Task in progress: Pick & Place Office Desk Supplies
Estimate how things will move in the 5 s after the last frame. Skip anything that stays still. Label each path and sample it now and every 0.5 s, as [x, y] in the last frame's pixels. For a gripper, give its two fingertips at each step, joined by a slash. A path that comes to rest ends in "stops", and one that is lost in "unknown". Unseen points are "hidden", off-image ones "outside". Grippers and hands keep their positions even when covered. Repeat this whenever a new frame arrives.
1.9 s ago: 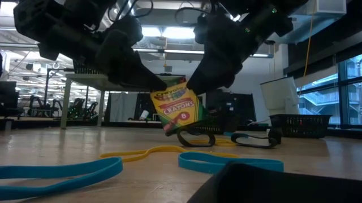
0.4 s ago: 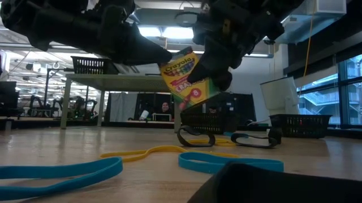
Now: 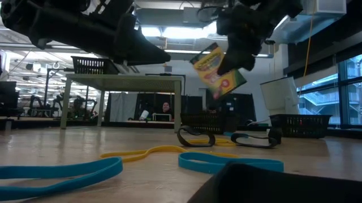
Crayola crayon box: [218, 71] [224, 87] [218, 100] [217, 109] [214, 115] hidden hidden hidden hidden hidden hidden
black plastic basket: [210, 123] [210, 123] [210, 123] [211, 123] [211, 123] [211, 123] [211, 123] [211, 123] [214, 123] [218, 123] [220, 123]
robot's left gripper: [165, 61]/[169, 59] [165, 58]/[169, 57] [165, 58]/[169, 57] [165, 58]/[169, 57] [171, 53]/[176, 51] [209, 42]/[216, 40] [231, 65]/[240, 66] [204, 61]/[211, 63] [191, 46]/[198, 45] [184, 44]/[190, 42] [179, 48]/[184, 48]
robot's right gripper: [220, 75]/[221, 76] [223, 91]/[224, 92] [220, 105]/[221, 105] [215, 106]/[217, 108] [224, 82]/[229, 85] [230, 47]/[233, 52] [243, 56]/[244, 59] [243, 98]/[238, 93] [233, 116]/[227, 110] [237, 123]/[231, 119] [235, 121]/[234, 121]

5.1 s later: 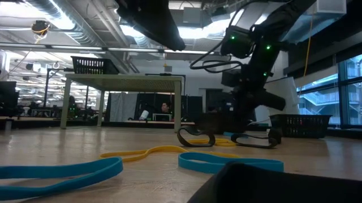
black plastic basket: [219, 123] [215, 101] [211, 80] [186, 95] [178, 116] [174, 123] [174, 123] [174, 123] [174, 123] [180, 123] [179, 121]
robot's left gripper: [177, 49]/[182, 49] [173, 52]/[178, 52] [166, 37]/[170, 34] [152, 15]/[155, 6] [150, 18]/[154, 10] [150, 18]/[153, 10] [155, 39]/[161, 33] [175, 91]/[184, 93] [179, 114]/[188, 118] [180, 120]/[182, 121] [174, 120]/[175, 120]
robot's right gripper: [237, 121]/[236, 120] [247, 105]/[246, 105] [232, 76]/[231, 76] [206, 98]/[205, 97] [201, 112]/[199, 110] [197, 108]/[192, 104] [206, 83]/[200, 82] [236, 71]/[229, 71] [244, 76]/[237, 76] [254, 81]/[246, 81] [264, 79]/[258, 78]

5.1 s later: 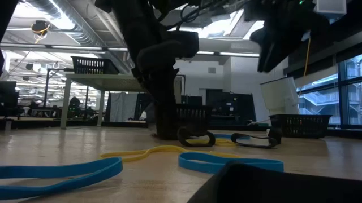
black plastic basket: [179, 120] [181, 78] [184, 36] [175, 32] [156, 59] [146, 66] [143, 66] [141, 66] stops
robot's left gripper: [172, 117]/[172, 117] [172, 84]/[172, 84] [173, 18]/[173, 18] [167, 23]/[167, 23] [144, 59]/[144, 59] [130, 66]/[130, 66] [128, 67]/[128, 67] [129, 65]/[127, 66] [135, 53]/[133, 54] [153, 43]/[157, 42] [154, 51]/[155, 52]
robot's right gripper: [266, 71]/[261, 71] [271, 46]/[268, 48] [270, 44]/[268, 46] [270, 44]/[268, 46] [270, 44]/[268, 46] [270, 44]/[268, 46] [270, 44]/[268, 46] [270, 44]/[268, 46] [268, 45]/[266, 45] [272, 42]/[268, 44] [274, 40]/[269, 43]

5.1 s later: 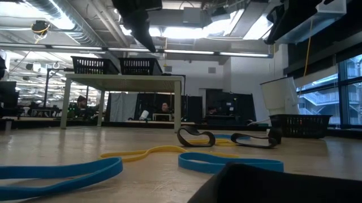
black plastic basket: [140, 67] [140, 67] [140, 67] [140, 67] [138, 67] [132, 67] [130, 66] stops
robot's left gripper: [154, 52]/[154, 53] [149, 60]/[147, 61] [146, 66]/[144, 67] [145, 66]/[144, 66] [144, 66]/[144, 66] [138, 67]/[138, 67] [134, 65]/[133, 65] [135, 63]/[135, 63] [137, 48]/[136, 49] [147, 35]/[146, 35] [147, 32]/[146, 32]

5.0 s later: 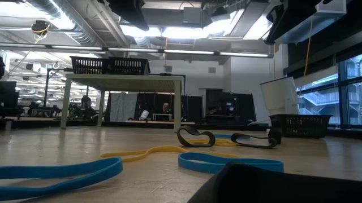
black rubber band: [275, 136] [275, 136] [275, 136] [275, 136] [275, 136] [275, 136] [275, 136] [275, 136] [275, 127] [275, 115] [274, 103]
robot's left gripper: [147, 32]/[146, 32] [158, 6]/[156, 2] outside [191, 45]/[191, 41] [194, 74]/[195, 73] [185, 65]/[185, 65] [182, 63]/[182, 63] [179, 66]/[179, 66] [179, 66]/[179, 66] [182, 63]/[182, 63] [187, 68]/[188, 68]
robot's right gripper: [273, 39]/[268, 43] [273, 39]/[268, 43] [271, 38]/[267, 41] [240, 4]/[238, 11] [237, 3]/[236, 13] [268, 86]/[266, 87] [275, 119]/[272, 117] [270, 120]/[273, 119] [271, 138]/[274, 137] [271, 141]/[272, 141] [274, 104]/[274, 105]

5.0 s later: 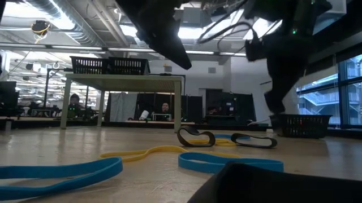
black rubber band: [274, 103] [289, 94] [294, 107] hidden hidden hidden hidden hidden hidden hidden hidden
black rubber band: [254, 141] [254, 141] [254, 141] [254, 141] [254, 141] [254, 141] [253, 141] [252, 141] [249, 93] [242, 51] [232, 11]
robot's left gripper: [187, 68]/[188, 68] [186, 67]/[190, 70] [188, 72]/[192, 75] [192, 75]/[195, 76] [187, 76]/[189, 77] [179, 81]/[180, 82] [165, 86]/[164, 88] [164, 86]/[164, 88] [165, 86]/[165, 88] [168, 82]/[169, 85] [174, 77]/[175, 80]
robot's right gripper: [274, 104]/[274, 105] [291, 96]/[291, 96] [293, 107]/[296, 105] [292, 108]/[298, 105] [291, 103]/[294, 103] [261, 85]/[260, 93] [261, 141]/[247, 136] [256, 148]/[249, 145] [257, 105]/[257, 105] [231, 7]/[231, 7] [235, 12]/[235, 12]

